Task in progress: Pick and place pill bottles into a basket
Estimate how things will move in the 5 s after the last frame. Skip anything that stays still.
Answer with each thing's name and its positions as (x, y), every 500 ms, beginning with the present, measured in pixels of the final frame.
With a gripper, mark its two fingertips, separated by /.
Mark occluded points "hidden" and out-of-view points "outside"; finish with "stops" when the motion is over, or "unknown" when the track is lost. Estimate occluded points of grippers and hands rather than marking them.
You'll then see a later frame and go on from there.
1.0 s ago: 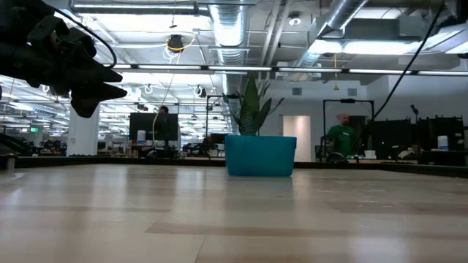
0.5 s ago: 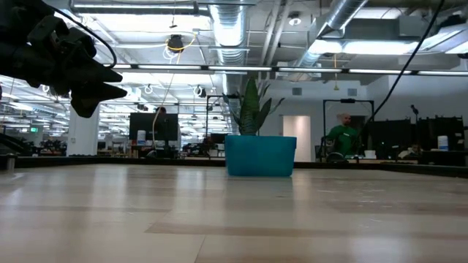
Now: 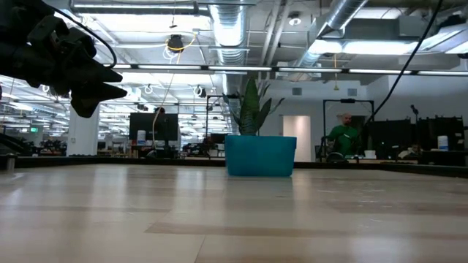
pale green pill bottle: hidden hidden (316, 98) (251, 98) (251, 110) hidden hidden hidden hidden hidden hidden
robot's right gripper: outside outside (285, 71)/(290, 80) (253, 98)/(257, 102) (250, 106)/(254, 109) (249, 133)/(253, 135) (249, 146)/(254, 147) (244, 146)/(253, 149) (229, 96)/(238, 104) (259, 47)/(261, 60) outside/(356, 17)

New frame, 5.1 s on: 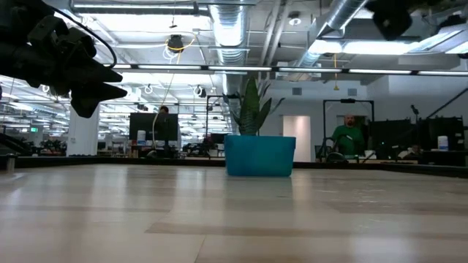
robot's right gripper: outside/(367, 8) outside outside (466, 7)/(413, 41) (436, 32)/(397, 62) stops

